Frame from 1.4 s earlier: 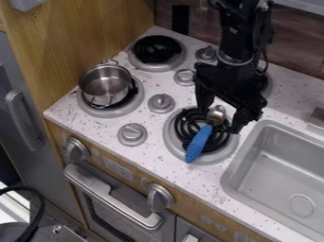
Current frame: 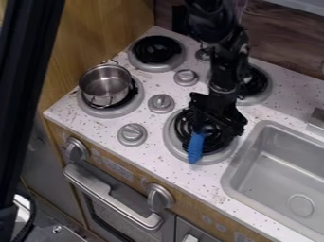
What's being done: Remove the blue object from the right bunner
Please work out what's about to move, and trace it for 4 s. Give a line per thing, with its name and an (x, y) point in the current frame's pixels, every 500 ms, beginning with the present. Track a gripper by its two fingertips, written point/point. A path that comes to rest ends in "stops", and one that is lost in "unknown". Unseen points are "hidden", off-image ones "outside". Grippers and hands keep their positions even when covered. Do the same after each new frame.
blue-handled spoon: (198, 133) (194, 134) (192, 135) (192, 135) (192, 135) (193, 135) (196, 137) (194, 140) (182, 109)
black gripper: (198, 132)/(226, 146) (187, 125)/(219, 135) (180, 121)/(215, 129) (179, 122)/(214, 130) (178, 122)/(213, 130) (183, 130)/(218, 137) (186, 139)/(217, 144) (187, 140)/(209, 144) (181, 105)/(193, 106)

